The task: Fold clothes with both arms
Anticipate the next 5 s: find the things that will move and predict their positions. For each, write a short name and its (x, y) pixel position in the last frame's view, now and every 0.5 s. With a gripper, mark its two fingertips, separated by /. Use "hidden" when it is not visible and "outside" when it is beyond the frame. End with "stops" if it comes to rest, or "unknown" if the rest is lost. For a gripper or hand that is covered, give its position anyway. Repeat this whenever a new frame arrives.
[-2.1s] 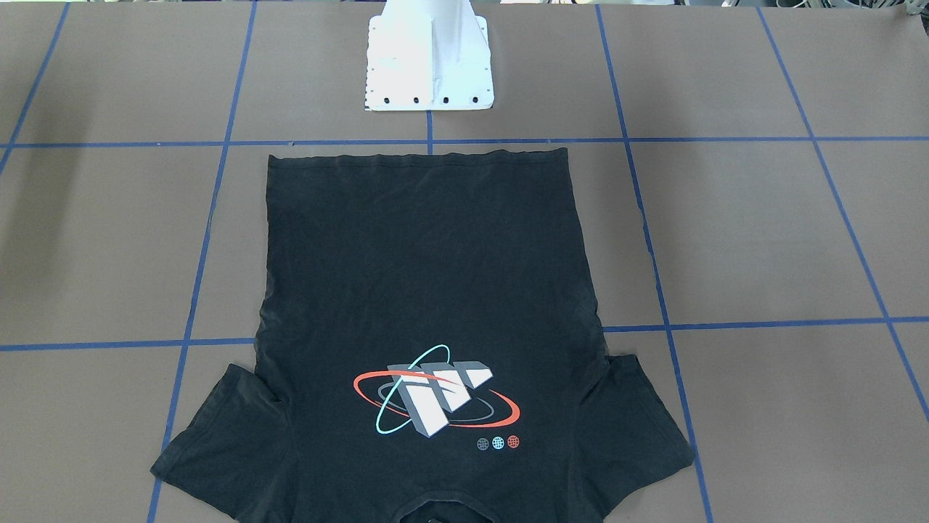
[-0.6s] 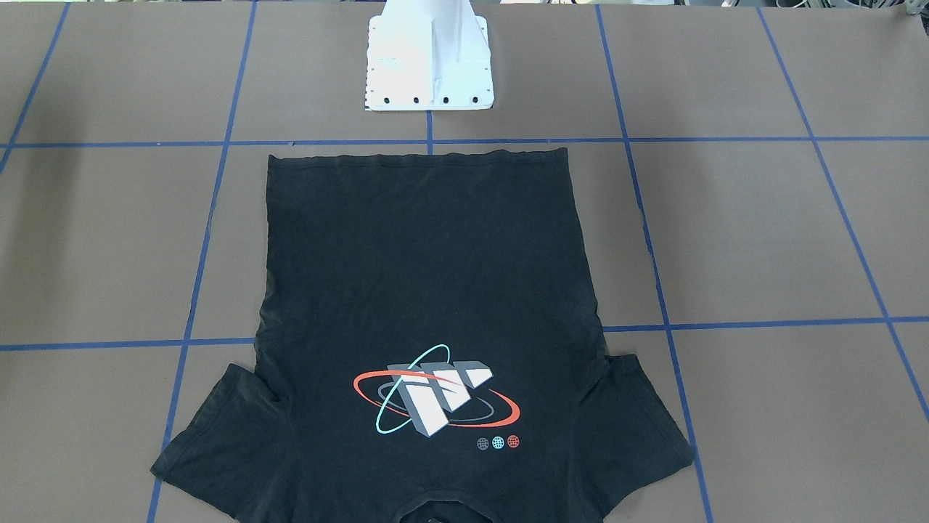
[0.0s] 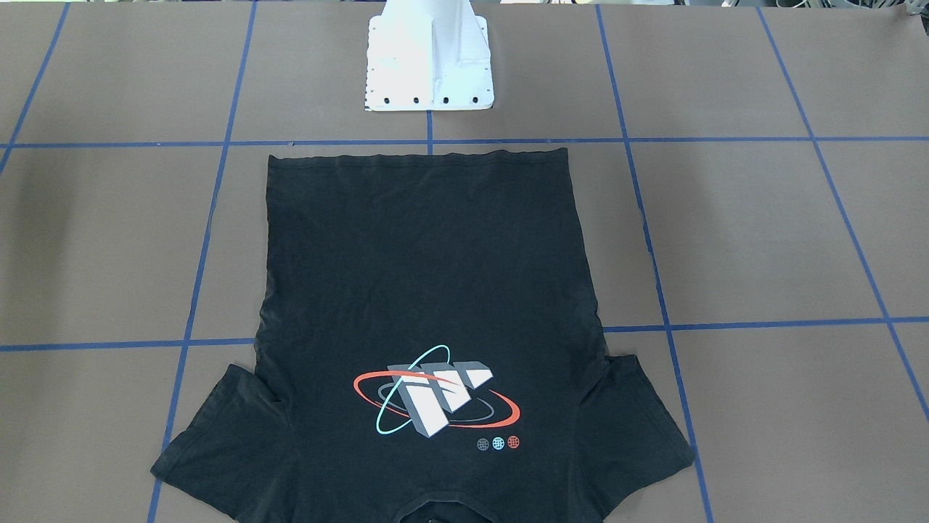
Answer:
robot's right gripper: outside (7, 381)/outside (149, 447)/(82, 464) (191, 461)/(132, 471) (194, 468)/(142, 475) (193, 468)/(150, 473) (187, 467)/(147, 472) (169, 472)/(168, 473) (186, 474)/(185, 474) (290, 455)/(288, 455) (345, 446)/(344, 446)

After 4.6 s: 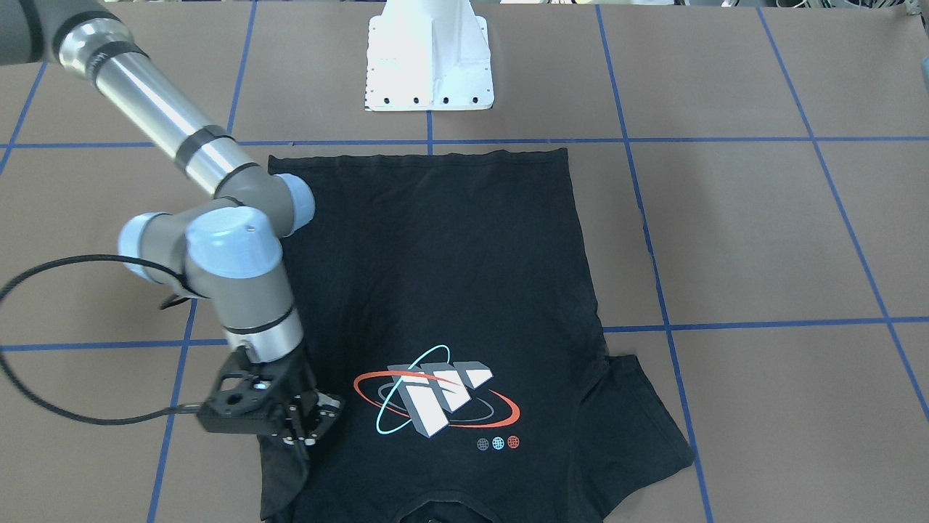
robot's left gripper: outside outside outside outside/(871, 293) (827, 412)/(758, 391) (740, 446)/(681, 442) (716, 452)/(668, 454) (706, 461)/(672, 464) (706, 461)/(674, 463) (687, 464)/(687, 464) (672, 461)/(671, 461)
robot's right gripper: (314, 452)/(312, 452) (348, 444)/(345, 444) (367, 441)/(326, 439) (268, 404)/(198, 408) (91, 347)/(16, 362) outside stops

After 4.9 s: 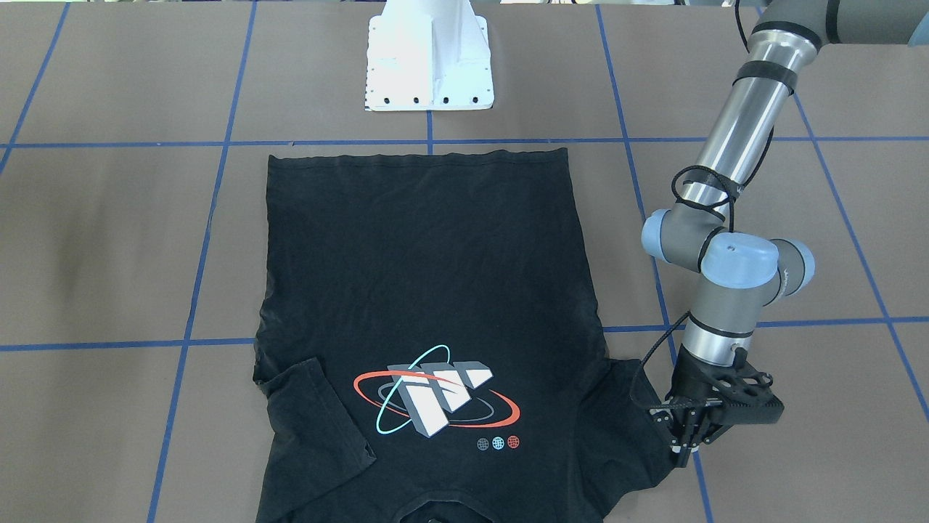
robot's left gripper: (678, 464)/(678, 464) (636, 441)/(636, 441) (550, 422)/(549, 422) (536, 434)/(535, 434) (553, 426)/(514, 425) (575, 353)/(517, 336) (583, 254)/(533, 228) (584, 194)/(541, 175) (578, 173)/(537, 158) (574, 165)/(537, 152) (574, 160)/(542, 150)
robot's right gripper: outside outside outside outside outside (47, 287)/outside (151, 226)/(91, 234) (195, 181)/(145, 189) (227, 164)/(180, 171) (235, 160)/(188, 167) (236, 160)/(189, 167)

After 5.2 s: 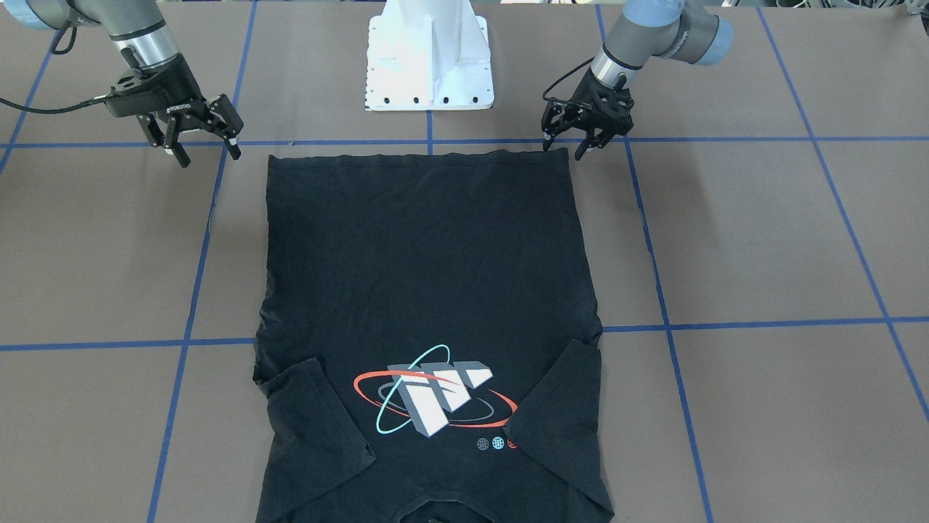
black printed T-shirt: (428, 343) (428, 343) (428, 343) (428, 343) (428, 343) (428, 343) (428, 343) (428, 343) (427, 333) (424, 310) (424, 272)
robot's left gripper: (574, 160)/(545, 151) (563, 157)/(552, 154) (557, 154)/(556, 154) (556, 153)/(555, 153) (556, 155)/(555, 155) (555, 155)/(554, 154) (555, 155)/(555, 154) (555, 154)/(555, 154) (554, 151)/(553, 150) (555, 97)/(554, 96) (559, 11)/(559, 11)
robot's right gripper: (236, 160)/(189, 167) (236, 160)/(189, 167) (236, 160)/(189, 167) (241, 163)/(197, 168) (269, 158)/(227, 162) (286, 167)/(251, 169) (284, 168)/(263, 169) (283, 167)/(268, 168) (277, 164)/(276, 164) (266, 116)/(265, 116) (276, 28)/(275, 28)

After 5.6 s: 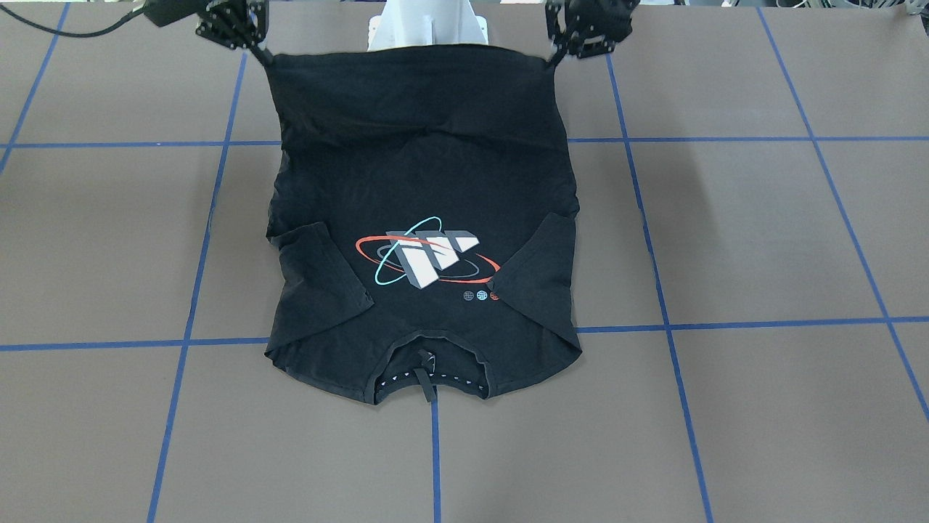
black printed T-shirt: (425, 221) (425, 264) (427, 278) (430, 288) (432, 297) (435, 301) stops
robot's left gripper: (551, 67)/(550, 66) (557, 172)/(556, 172) (580, 206)/(579, 206) (590, 277)/(589, 277) (608, 351)/(606, 351) (611, 387)/(610, 387) (610, 388)/(608, 387) (628, 370)/(579, 354) (636, 299)/(584, 275) (619, 247)/(576, 225) (606, 235)/(566, 213)
robot's right gripper: (270, 64)/(269, 64) (262, 171)/(261, 171) (254, 204)/(253, 204) (256, 246)/(255, 246) (263, 308)/(261, 307) (257, 333)/(256, 333) (251, 335)/(248, 335) (250, 337)/(213, 332) (243, 301)/(182, 298) stops

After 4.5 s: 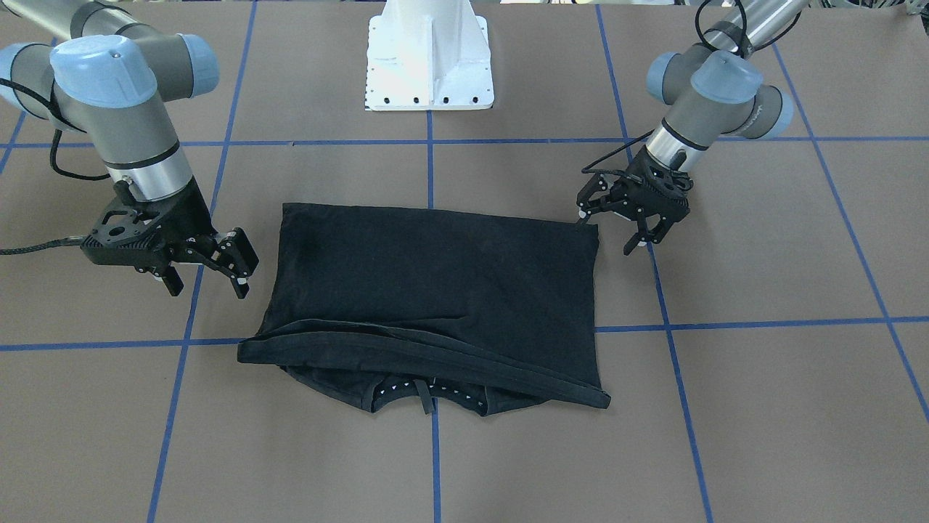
black printed T-shirt: (438, 307) (438, 307) (439, 307) (439, 307) (449, 317) (476, 345) (502, 373) stops
robot's left gripper: (620, 248)/(577, 226) (607, 235)/(567, 213) (595, 237)/(564, 221) (579, 233)/(576, 231) (602, 249)/(600, 248) (662, 351)/(660, 350) (676, 450)/(673, 449) (720, 454)/(681, 438) (758, 419)/(699, 391) (766, 411)/(708, 385) (768, 409)/(710, 383)
robot's right gripper: (243, 294)/(182, 293) (243, 294)/(183, 293) (243, 295)/(182, 294) (242, 295)/(181, 294) (243, 295)/(182, 294) (245, 294)/(184, 294) (250, 293)/(190, 292) (295, 289)/(237, 288) (364, 304)/(314, 297) (394, 315)/(353, 309) (394, 312)/(359, 306)

